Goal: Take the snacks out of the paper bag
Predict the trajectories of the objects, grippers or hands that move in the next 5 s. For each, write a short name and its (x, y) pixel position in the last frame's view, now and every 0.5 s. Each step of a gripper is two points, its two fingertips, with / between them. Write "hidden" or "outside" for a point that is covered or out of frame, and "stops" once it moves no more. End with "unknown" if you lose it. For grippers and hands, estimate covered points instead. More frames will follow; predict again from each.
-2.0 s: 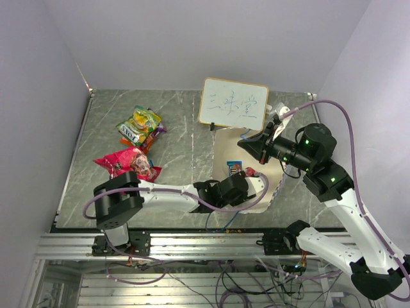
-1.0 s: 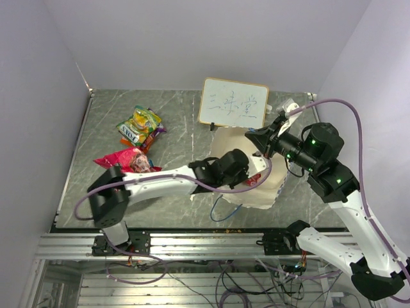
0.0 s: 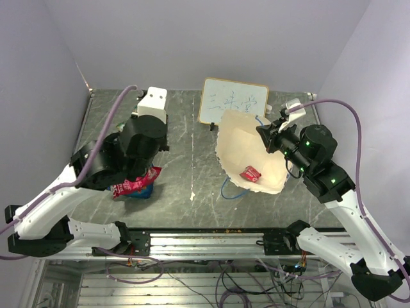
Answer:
checkered paper bag: (252, 152) (252, 152) (252, 151) (252, 151) (252, 152) (252, 155) (248, 166) (248, 168) (250, 169) (251, 167) (251, 166)
small red snack packet: (250, 174) (250, 174) (250, 174) (250, 174) (250, 174) (250, 174) (250, 176) (251, 175) (256, 168) (256, 163) hidden
robot's left gripper: (162, 124)/(162, 124) (130, 139)/(130, 139) (123, 145)/(123, 145) (127, 146)/(132, 146) (125, 139)/(145, 143) (165, 119)/(185, 124) (214, 152)/(225, 162) (241, 180)/(243, 183) (244, 177)/(252, 187) (244, 165)/(257, 177) (248, 165)/(255, 171)
robot's right gripper: (258, 126)/(258, 126) (260, 126)/(260, 126) (260, 126)/(260, 126) (260, 126)/(261, 126) (259, 126)/(260, 126) (256, 126)/(257, 126) (230, 145)/(231, 145) (233, 141)/(233, 140) (238, 131)/(239, 131) (239, 130)/(240, 130) (241, 123)/(242, 123)

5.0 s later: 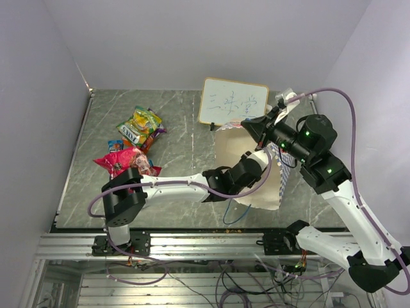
checkered paper bag: (251, 166) (250, 166) (248, 167) (247, 168) (247, 167) (246, 164) (245, 160) (242, 156) (238, 153) (239, 153) (244, 157)
small red snack packet: hidden (256, 161) hidden hidden hidden (241, 175) (243, 170) (238, 153) (207, 103) hidden (149, 137)
yellow-green candy bag: (139, 125) (139, 125) (139, 125) (140, 126) (147, 135) (160, 147) stops
robot's left gripper: (250, 165)/(257, 171) (245, 166)/(256, 176) (247, 157)/(262, 170) (232, 160)/(248, 170) (238, 165)/(246, 170) (241, 163)/(247, 168) (246, 166)/(251, 171) (244, 146)/(248, 152) (195, 89)/(201, 92) (133, 115)/(138, 114) (144, 133)/(148, 133)
robot's right gripper: (241, 122)/(242, 122) (242, 119)/(242, 119) (243, 118)/(244, 117) (244, 117)/(244, 117) (244, 117)/(245, 117) (247, 115)/(248, 114) (253, 109)/(253, 108) (253, 108)/(253, 108) (257, 111)/(258, 111) (258, 111)/(258, 111) (257, 102)/(258, 102)

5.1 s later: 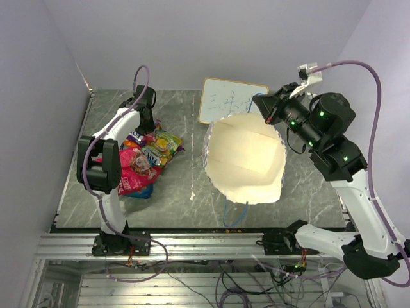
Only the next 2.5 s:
checkered paper bag: (245, 158) (247, 141) (250, 133) stops
robot's left gripper: (144, 133)/(149, 132) (138, 132)/(157, 128) (147, 117)/(166, 110) (147, 96)/(167, 89) (136, 68)/(158, 64) (101, 63)/(130, 61)
robot's right gripper: (254, 96)/(255, 96) (273, 94)/(274, 94) (280, 95)/(284, 95) (273, 78)/(298, 82) (280, 84)/(306, 86) (291, 87)/(318, 90)

